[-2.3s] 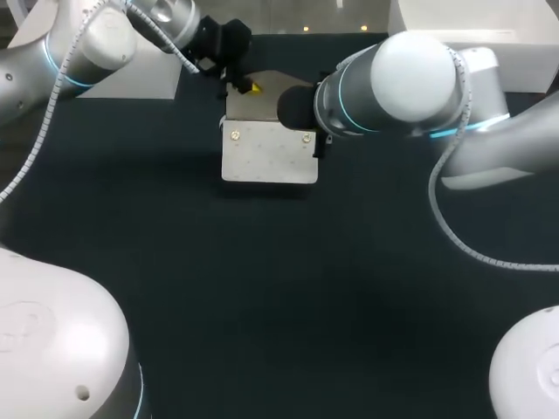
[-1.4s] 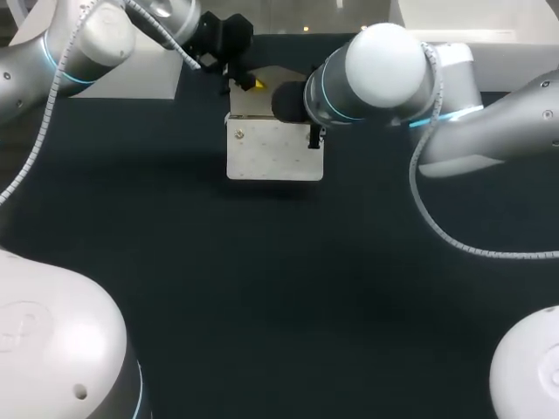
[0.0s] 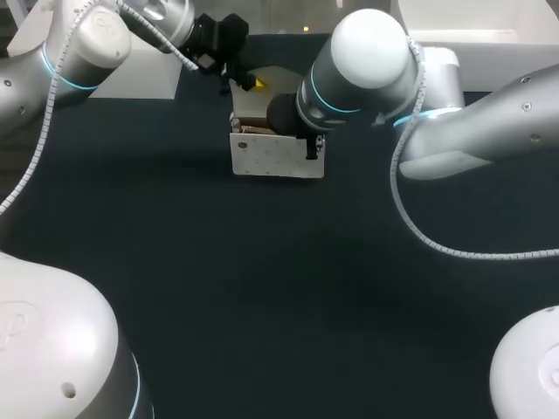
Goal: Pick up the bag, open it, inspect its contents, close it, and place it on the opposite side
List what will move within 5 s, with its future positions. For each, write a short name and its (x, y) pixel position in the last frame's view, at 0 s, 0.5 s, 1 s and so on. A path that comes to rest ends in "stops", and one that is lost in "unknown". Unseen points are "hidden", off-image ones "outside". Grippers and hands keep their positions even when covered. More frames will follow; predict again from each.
white flap handbag: (277, 128) (278, 130) (280, 131) (280, 131) (280, 131) (280, 131) (280, 132) (276, 137) (275, 137) (274, 138) (272, 141)
robot's left gripper: (261, 82) (260, 83) (262, 87) (262, 87) (262, 87) (262, 87) (262, 86) (261, 89) (261, 91) (257, 98) (257, 103)
robot's right gripper: (299, 129) (300, 129) (300, 140) (300, 141) (300, 140) (300, 139) (301, 134) (301, 119) (300, 123) (301, 141) (300, 144)

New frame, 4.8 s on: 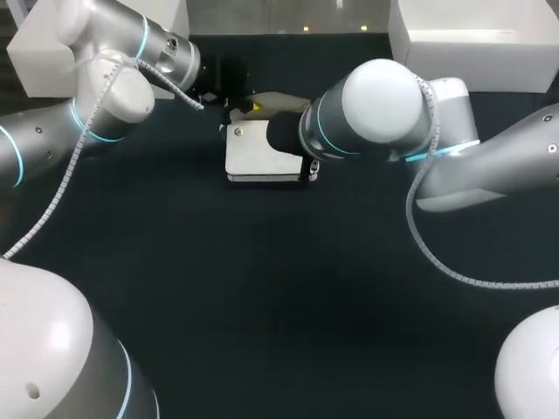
white flap handbag: (272, 141) (272, 141) (267, 144) (266, 147) (265, 149) (265, 149) (265, 150) (265, 151) (264, 155) stops
robot's left gripper: (257, 103) (258, 104) (255, 108) (257, 112) (256, 114) (255, 116) (255, 117) (255, 118) (255, 121) (254, 132) (252, 129)
robot's right gripper: (299, 144) (301, 146) (294, 165) (291, 172) stops

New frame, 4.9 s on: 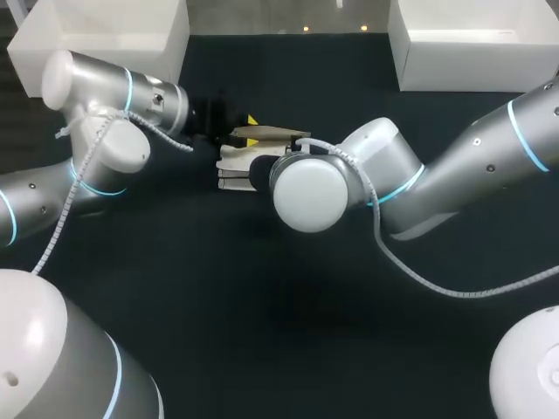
robot's left gripper: (252, 132) (251, 123) (249, 142) (249, 146) (249, 151) (248, 143) (250, 142) (249, 145) (251, 144) (247, 148) (254, 144)

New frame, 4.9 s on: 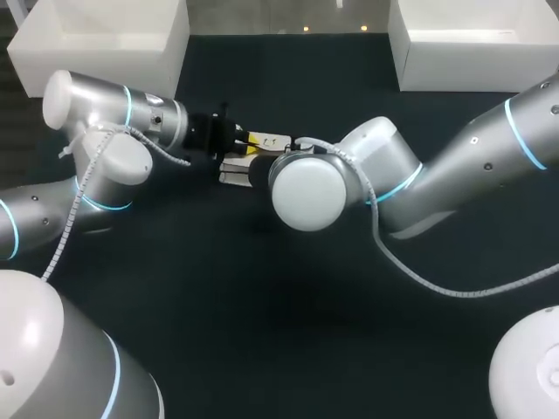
robot's left gripper: (253, 144) (250, 146) (251, 139) (247, 131) (234, 130) (217, 131) (212, 131) (212, 129) (216, 124) (209, 114) (200, 123)
robot's right gripper: (290, 167) (289, 167) (290, 168) (287, 166) (289, 151) (303, 138) (308, 126) (309, 125) (311, 118) (322, 111) (326, 114)

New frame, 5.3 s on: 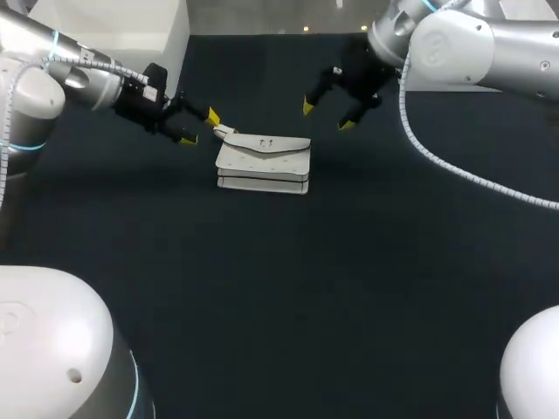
robot's left gripper: (202, 129) (205, 127) (202, 134) (214, 139) (220, 141) (222, 144) (223, 148) (222, 149) (223, 151) (221, 146) (217, 153)
robot's right gripper: (328, 118) (327, 119) (325, 132) (319, 140) (314, 144) (307, 148) (303, 150) (306, 148) (307, 150) (309, 149) (318, 145)

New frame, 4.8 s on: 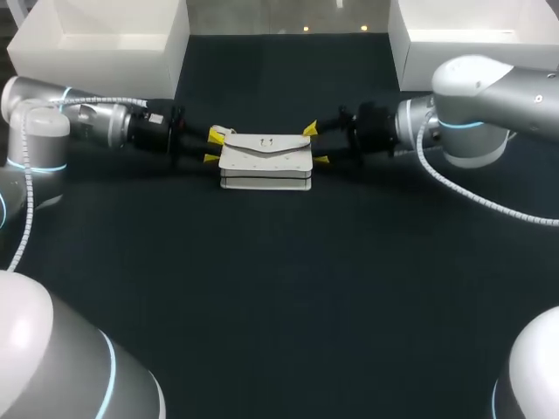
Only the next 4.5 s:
white flap handbag: (266, 161) (266, 161) (266, 161) (266, 161) (257, 162) (235, 160) (226, 159) (198, 155) (164, 149) (140, 147)
robot's left gripper: (217, 147) (219, 156) (220, 158) (220, 155) (216, 153) (189, 149) (181, 148) (151, 139) (118, 135) (92, 138)
robot's right gripper: (314, 146) (324, 144) (331, 142) (335, 142) (351, 138) (365, 134) (364, 134) (409, 120) (430, 116) (436, 114)

